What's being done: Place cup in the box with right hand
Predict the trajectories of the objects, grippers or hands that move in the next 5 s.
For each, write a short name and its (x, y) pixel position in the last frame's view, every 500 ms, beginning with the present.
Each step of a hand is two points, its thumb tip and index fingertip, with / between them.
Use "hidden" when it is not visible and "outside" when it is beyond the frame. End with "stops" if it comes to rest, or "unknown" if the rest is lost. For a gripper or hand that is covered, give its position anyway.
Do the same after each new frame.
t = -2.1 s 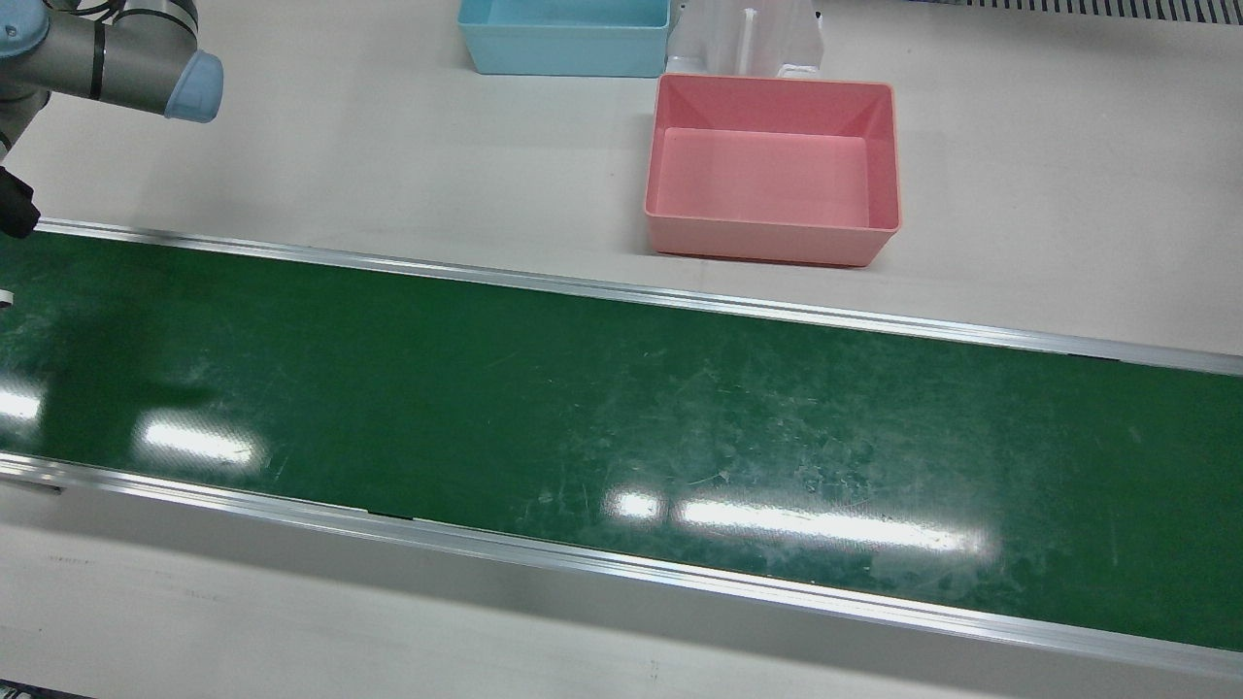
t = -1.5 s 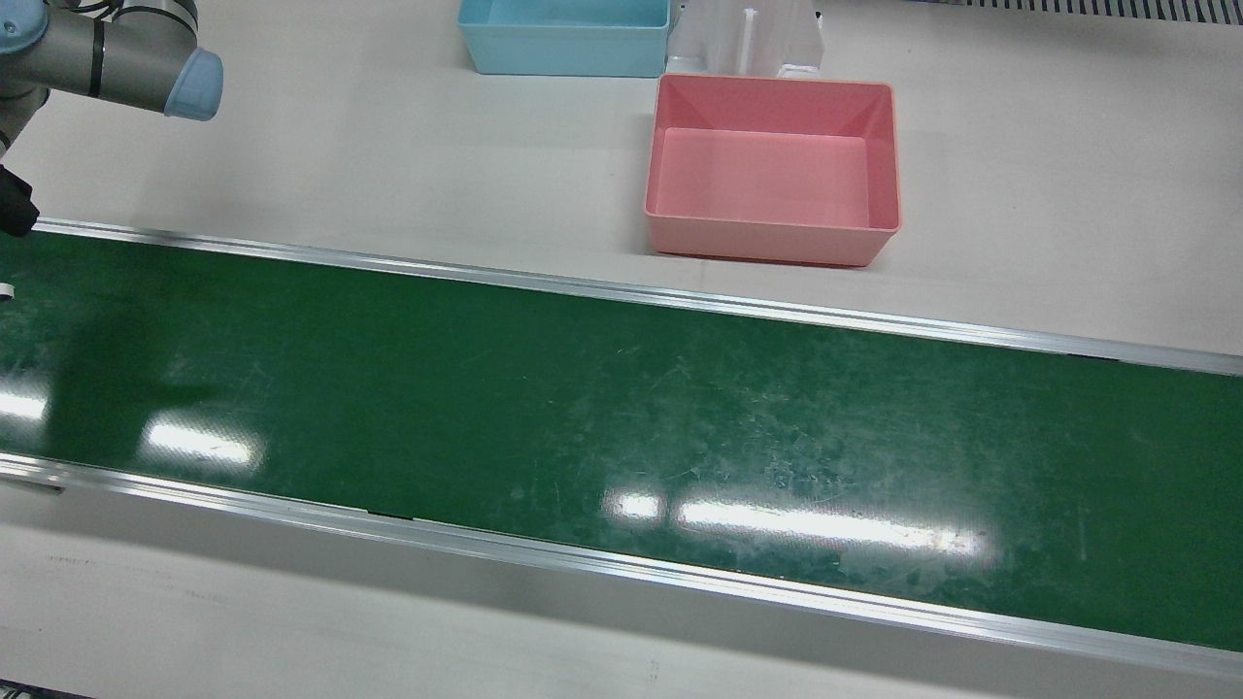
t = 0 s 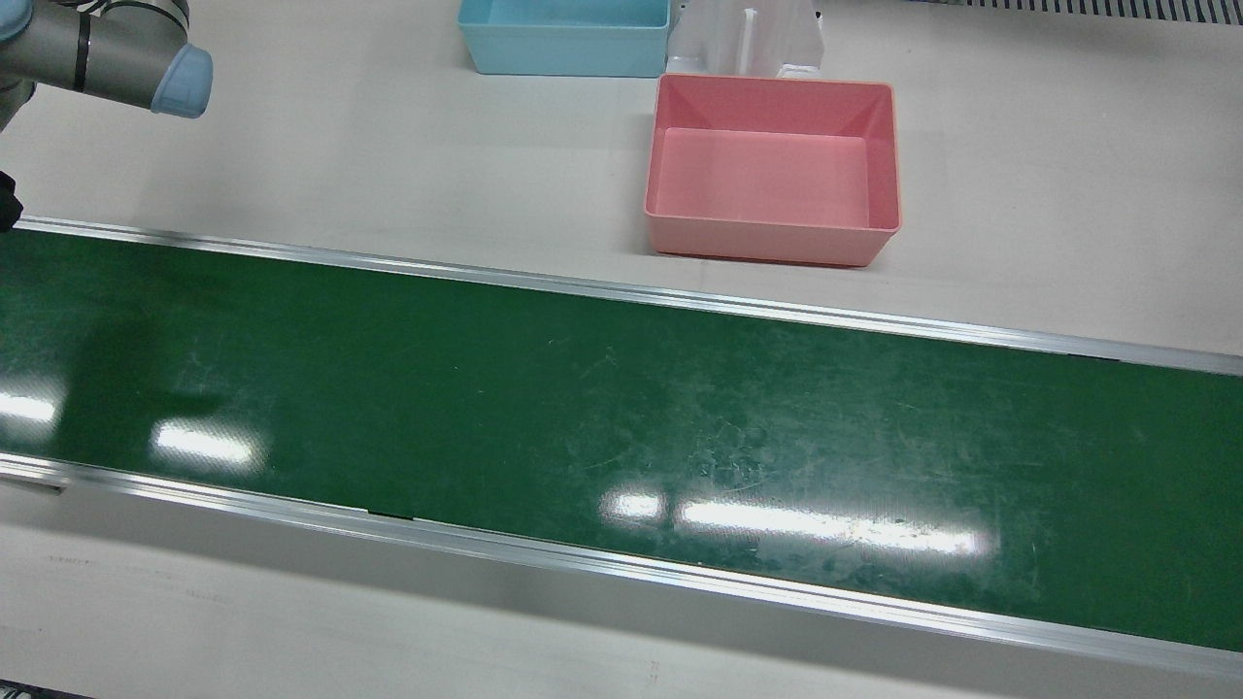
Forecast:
five-fingered robot hand: outside outside outside outside outside outside (2, 289)/(0, 433) (5, 289)/(0, 433) (11, 289)/(0, 433) (16, 293)/(0, 434) (30, 292)/(0, 435)

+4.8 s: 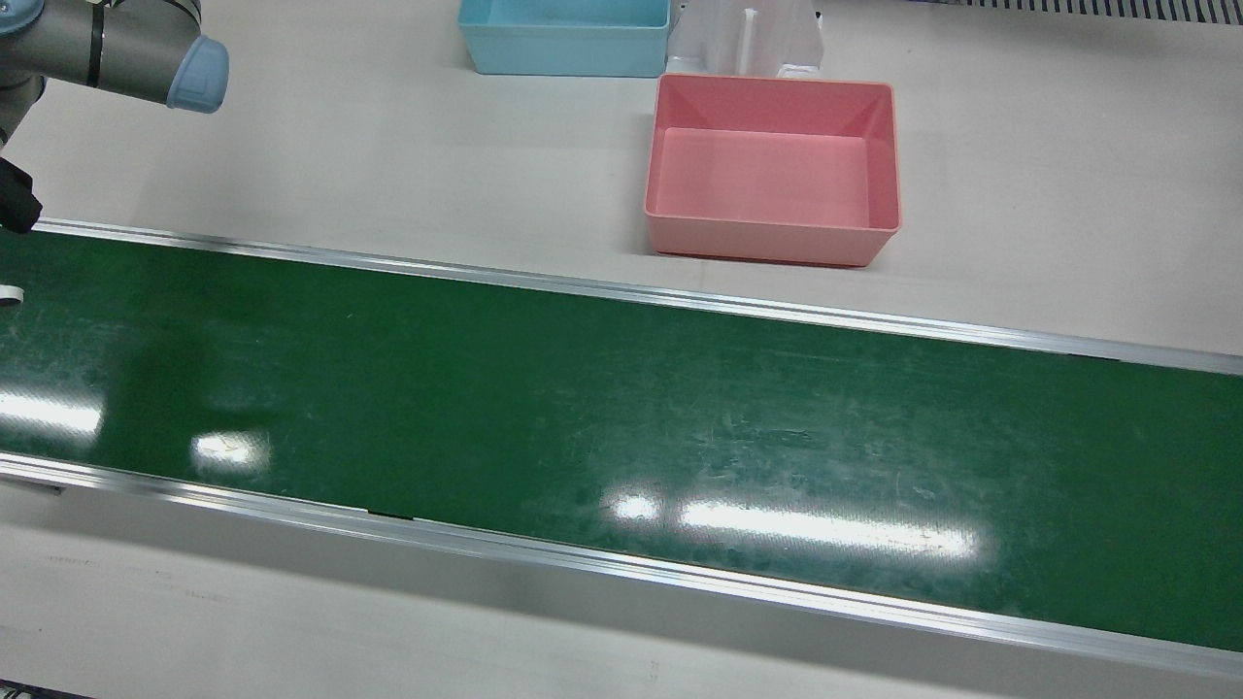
blue plastic cup: hidden hidden hidden hidden hidden hidden hidden (1241, 483) (1229, 477) (1213, 470) (1189, 466)
five-fingered robot hand: (19, 295)/(0, 435) (51, 287)/(0, 435) (70, 290)/(0, 438) (86, 295)/(0, 441) (90, 281)/(0, 432) (94, 268)/(0, 423) (110, 260)/(6, 421) (125, 252)/(13, 420) (134, 250)/(21, 423) stops

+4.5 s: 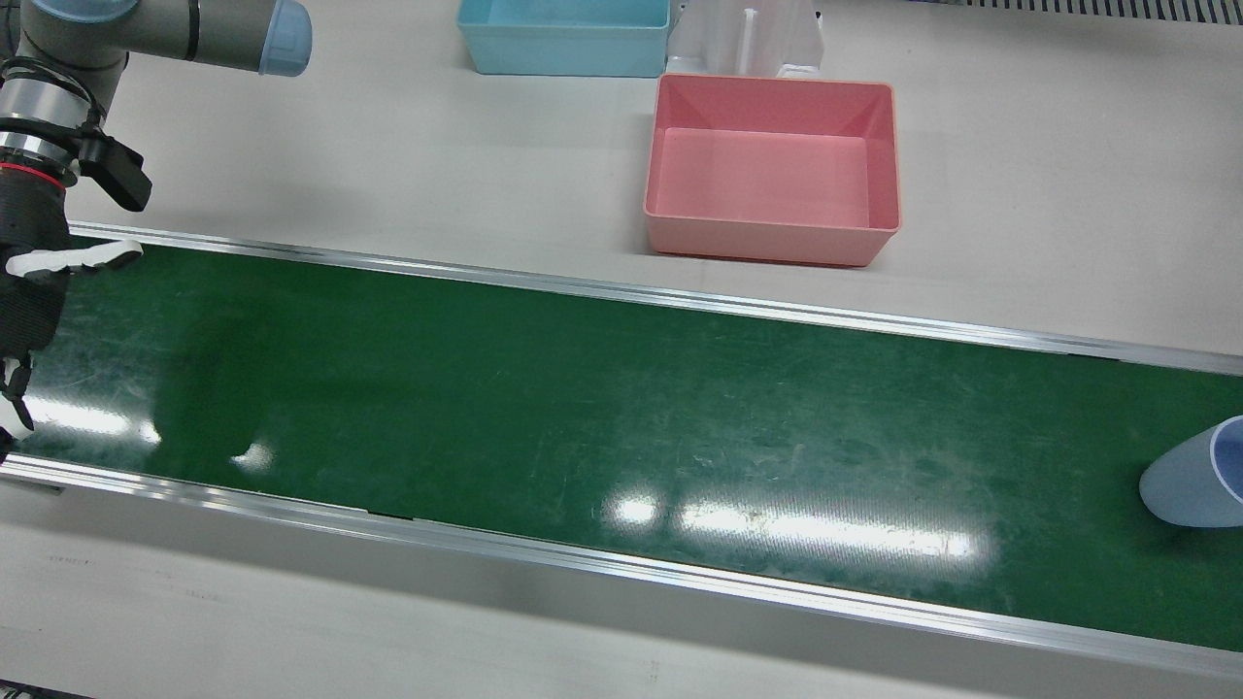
blue plastic cup: (1216, 470) (1191, 467) (1166, 463) (1141, 460) (1113, 456) (1085, 453) (1057, 449) (1029, 445) (1000, 441) (971, 437) (942, 433)

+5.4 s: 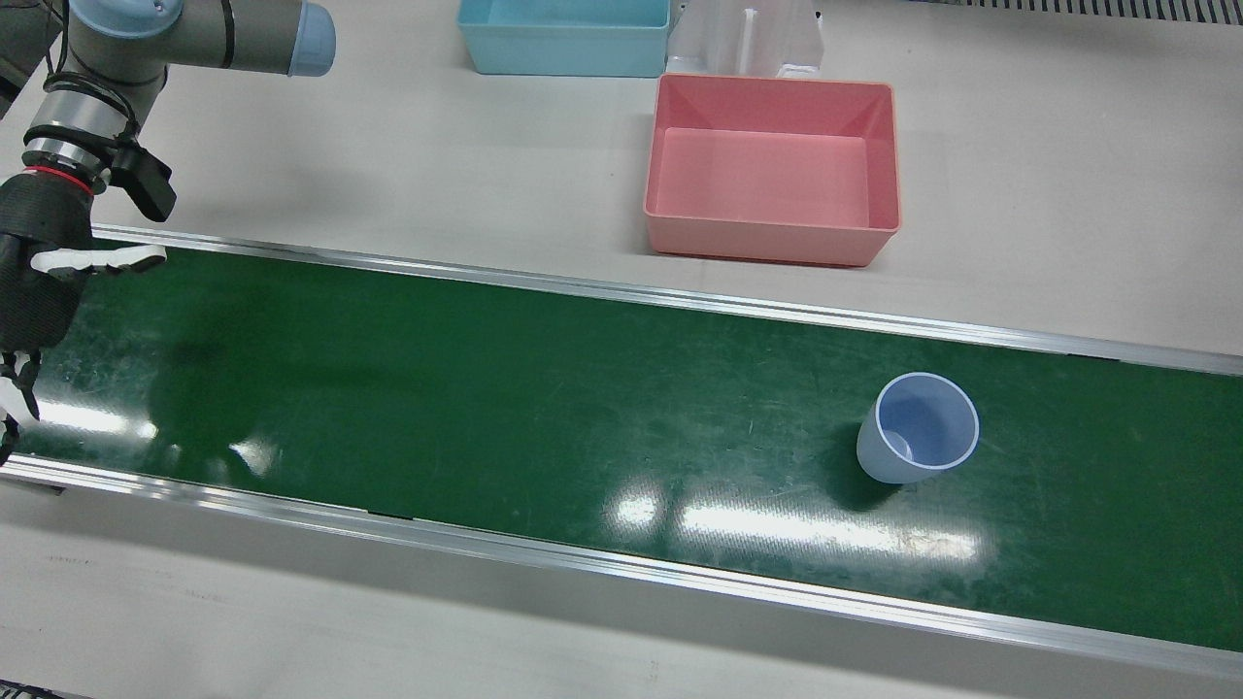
blue plastic cup: (917, 429) (887, 425) (857, 420) (830, 417) (804, 414) (778, 410) (751, 407) (723, 403) (694, 399) (667, 395) (641, 391)
five-fingered robot hand: (163, 254)/(37, 417) (164, 254)/(38, 418) (165, 254)/(39, 419) (166, 255)/(40, 420) (167, 257)/(41, 421) (169, 258)/(42, 421) (169, 259)/(44, 420) (175, 262)/(53, 422) (193, 267)/(79, 428) (203, 269)/(91, 430) (211, 271)/(99, 430)

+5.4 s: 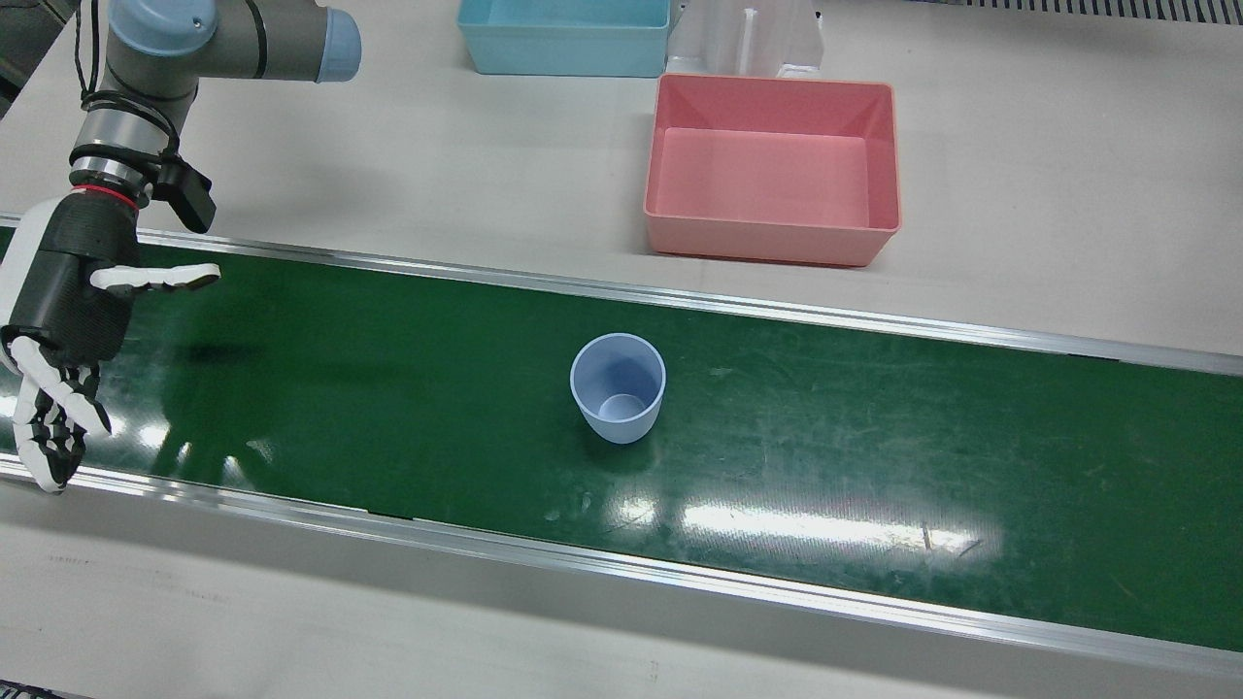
blue plastic cup: (618, 388) (591, 385) (565, 381) (539, 378) (514, 375) (489, 371) (464, 368) (439, 365) (414, 362) (391, 359) (368, 355)
five-fingered robot hand: (218, 272)/(107, 431) (222, 269)/(114, 430) (226, 266)/(121, 428) (229, 269)/(125, 429) (228, 285)/(123, 435) (234, 276)/(132, 433) (242, 273)/(141, 432) (252, 282)/(151, 435) (262, 291)/(161, 438) (282, 291)/(184, 438) (307, 284)/(217, 437)

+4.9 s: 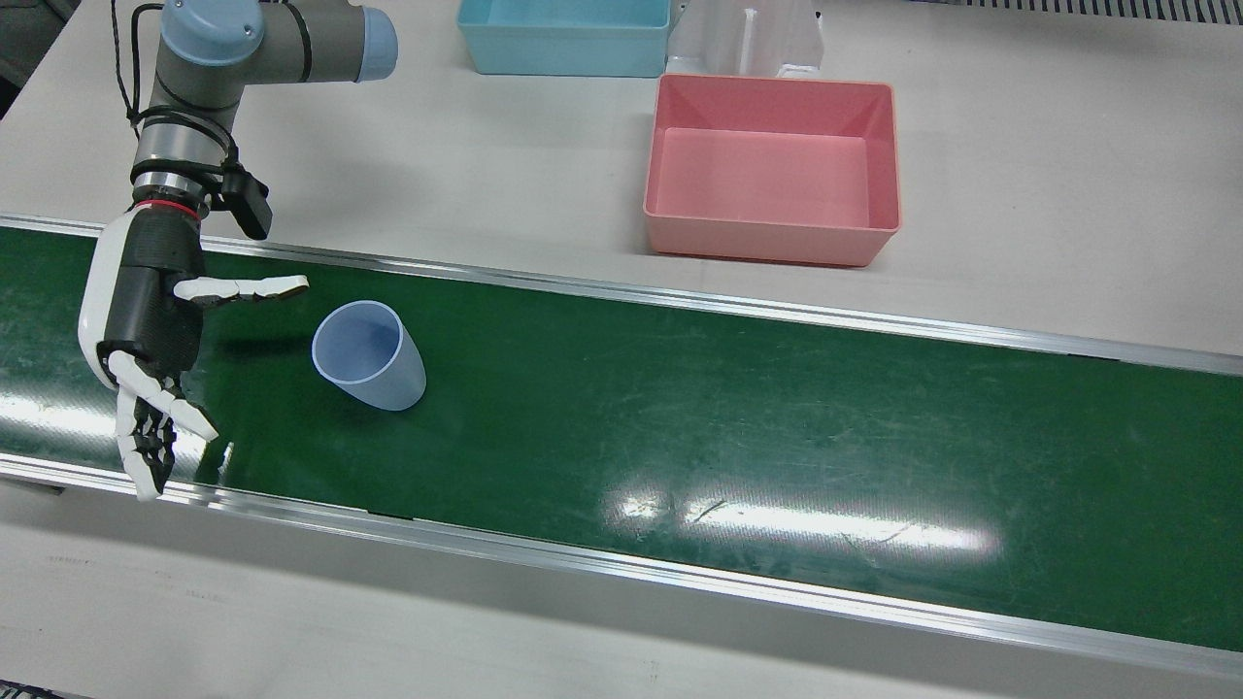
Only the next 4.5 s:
blue plastic cup: (371, 355) (345, 353) (320, 351) (305, 353) (291, 355) (365, 300) (462, 231) (549, 165) (515, 140) (399, 133)
five-fingered robot hand: (305, 284)/(214, 437) (328, 284)/(246, 436) (352, 284)/(278, 435) (352, 307)/(283, 419) (352, 329)/(288, 403) (425, 280)/(380, 331) (518, 212)/(493, 244) (600, 148)/(596, 162) (550, 121)/(568, 141) (435, 110)/(466, 148)

